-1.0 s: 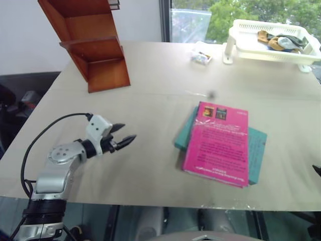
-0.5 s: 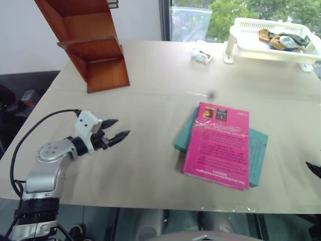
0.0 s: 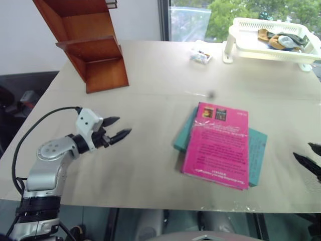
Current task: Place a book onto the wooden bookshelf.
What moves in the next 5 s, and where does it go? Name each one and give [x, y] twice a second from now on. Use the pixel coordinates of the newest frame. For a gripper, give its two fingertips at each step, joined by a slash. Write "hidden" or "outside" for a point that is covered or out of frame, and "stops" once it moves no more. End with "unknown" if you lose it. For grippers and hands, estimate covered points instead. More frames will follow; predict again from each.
pink paperback book: [220, 143] [220, 143] [217, 143] [206, 144] [206, 144] [188, 138] [183, 137] [183, 137] [183, 137] [184, 132] [176, 98]
teal book: [223, 143] [223, 143] [220, 143] [209, 143] stops
left gripper: [120, 117]/[132, 129] [130, 120]/[133, 139] [126, 115]/[130, 136] [125, 117]/[128, 137] [123, 117]/[126, 138] [122, 118]/[125, 138] [131, 122]/[135, 139] [148, 126]/[146, 131] [162, 127]/[158, 131] [168, 126]/[165, 129] [160, 99]/[158, 103]
right gripper: [293, 153]/[308, 143] [270, 132]/[285, 128] [247, 139]/[262, 135] [234, 141]/[248, 132] [233, 151]/[241, 131] [214, 151]/[219, 129] [214, 149]/[218, 127] [244, 161]/[248, 133] [270, 170]/[274, 135] [276, 168]/[280, 133] [291, 152]/[293, 121]

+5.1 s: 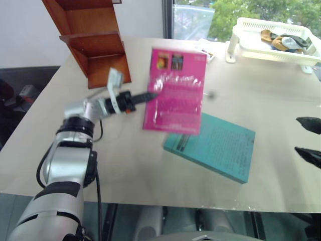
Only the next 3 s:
pink paperback book: [175, 91] [150, 31] [119, 2] [114, 6] [105, 17] [98, 22] [102, 26]
left gripper: [159, 94]/[157, 97] [139, 44]/[137, 48] outside outside [101, 15]/[100, 21] [93, 18]/[92, 24] [89, 22]/[89, 28]

